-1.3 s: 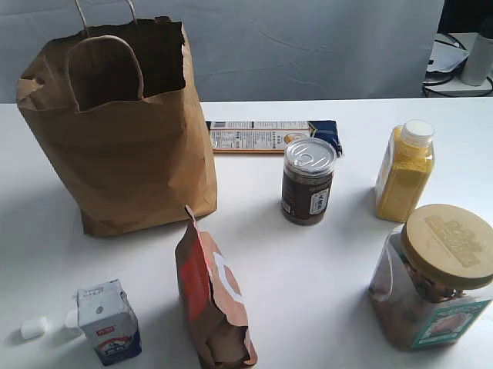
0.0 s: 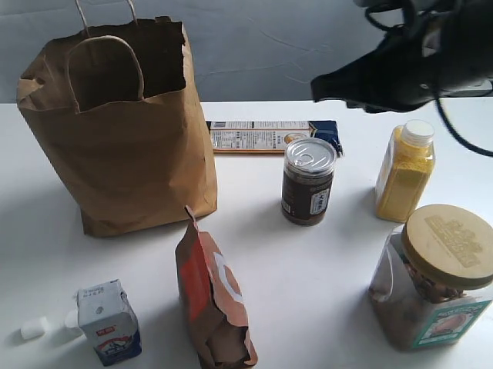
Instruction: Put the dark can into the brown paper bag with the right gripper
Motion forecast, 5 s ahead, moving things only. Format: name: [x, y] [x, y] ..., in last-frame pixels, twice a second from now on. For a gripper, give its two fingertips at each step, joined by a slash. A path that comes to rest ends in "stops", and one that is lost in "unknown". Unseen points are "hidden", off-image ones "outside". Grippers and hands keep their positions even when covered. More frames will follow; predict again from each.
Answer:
dark can with silver lid: [308, 181] [308, 181] [309, 180] [307, 160] [294, 108] [267, 25] hidden [108, 71] hidden hidden hidden
brown paper bag with handles: [121, 128] [121, 128] [121, 128] [121, 128] [121, 128] [121, 128] [121, 128] [119, 129] [117, 132] [121, 128] [132, 159]
black robot gripper: [350, 106]/[377, 111] [281, 154]/[350, 145] [283, 173]/[340, 165] [285, 157]/[335, 150] [277, 103]/[322, 96] [266, 15]/[291, 6] outside [96, 87]/[126, 75] [94, 108]/[123, 94] [90, 56]/[126, 45] outside

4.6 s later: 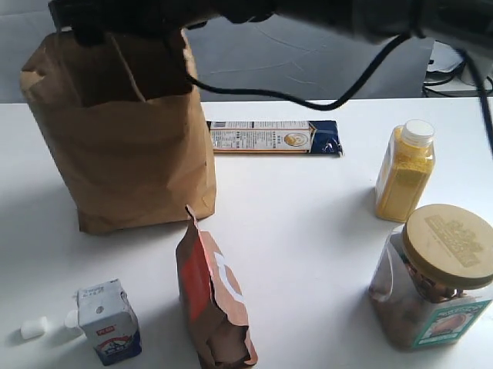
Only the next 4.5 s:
brown paper bag with handles: [122, 127] [134, 167] stops
black robot gripper: [89, 45]/[127, 35] outside outside [402, 43]/[425, 45] outside outside outside outside outside outside

